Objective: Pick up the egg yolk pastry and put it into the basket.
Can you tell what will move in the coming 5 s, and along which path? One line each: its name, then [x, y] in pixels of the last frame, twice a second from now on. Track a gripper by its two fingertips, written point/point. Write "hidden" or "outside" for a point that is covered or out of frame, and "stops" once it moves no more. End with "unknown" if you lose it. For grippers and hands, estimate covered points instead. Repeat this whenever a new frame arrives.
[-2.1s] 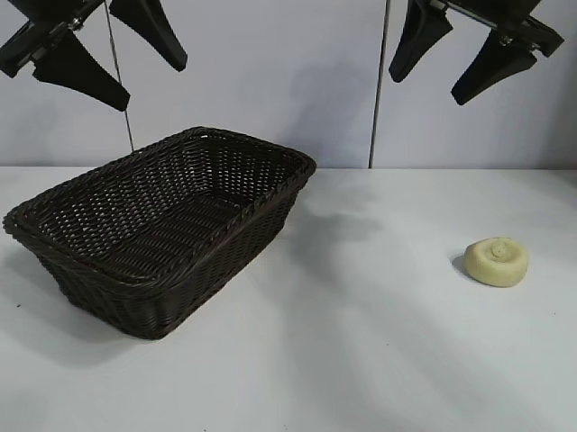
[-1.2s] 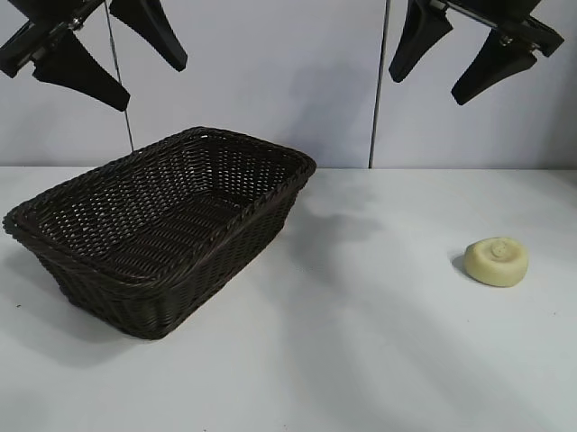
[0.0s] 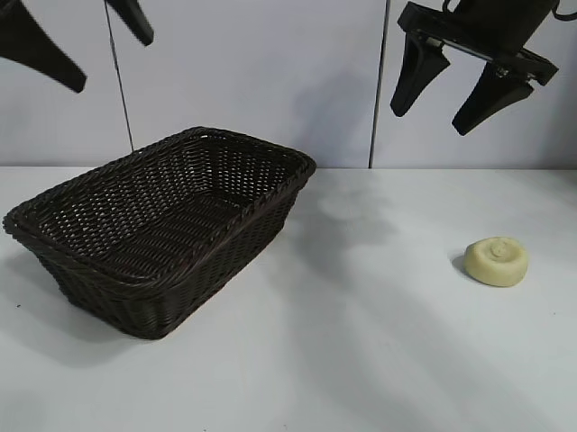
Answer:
dark wicker basket: [161, 229] [161, 229] [161, 229] [161, 229] [161, 229] [173, 231] [194, 228] [209, 197] [226, 209] [238, 230] [250, 247]
left gripper: [81, 87]/[150, 41] [3, 202]/[54, 182] [0, 193]/[61, 163] [0, 213]/[65, 173] [22, 271]/[91, 218] [67, 305]/[114, 266] [81, 282]/[95, 265] [71, 227]/[90, 219] [88, 224]/[110, 221] [105, 231]/[129, 232] [115, 236]/[153, 236]

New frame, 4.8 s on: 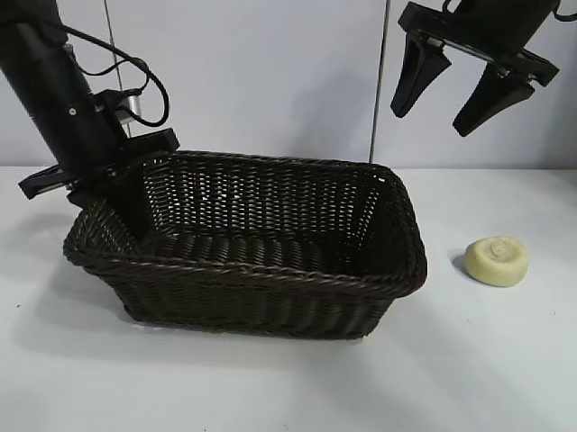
dark wicker basket: [247, 245] [257, 253] stops
left gripper: [117, 236]/[142, 239] [111, 236]/[175, 232] [108, 214]/[170, 200] [79, 118]/[147, 94] [102, 100]/[169, 62] [118, 121]/[184, 76] [120, 127]/[185, 82] stops
right gripper: [397, 114]/[460, 133] [397, 114]/[460, 133] [397, 114]/[460, 133] [397, 114]/[460, 133] [397, 114]/[460, 133] [397, 114]/[460, 133] [400, 117]/[463, 135] [463, 124]/[529, 139] [474, 154]/[541, 167] [463, 227]/[530, 240] [481, 257]/[524, 252]

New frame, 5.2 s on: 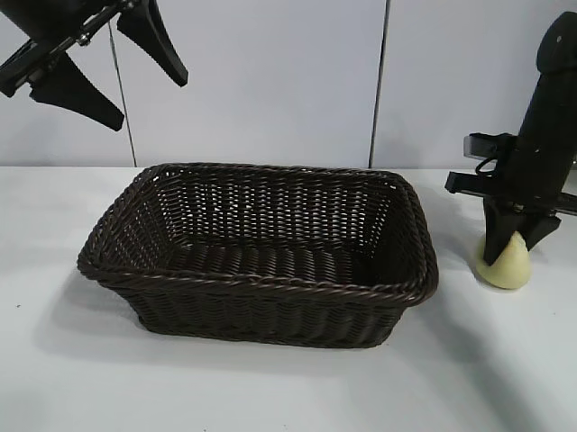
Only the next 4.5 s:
yellow egg yolk pastry: [503, 260] [495, 192] [473, 108] [401, 133] [348, 170] [307, 215] [300, 265] stops
right gripper: [489, 263]/[523, 251] [484, 193]/[517, 179] [461, 107]/[497, 93] [389, 134]/[424, 119] [336, 171]/[368, 156] [296, 189]/[334, 178] [316, 142]/[379, 147] [410, 76]/[474, 90] [420, 92]/[484, 106] [422, 108]/[487, 121]

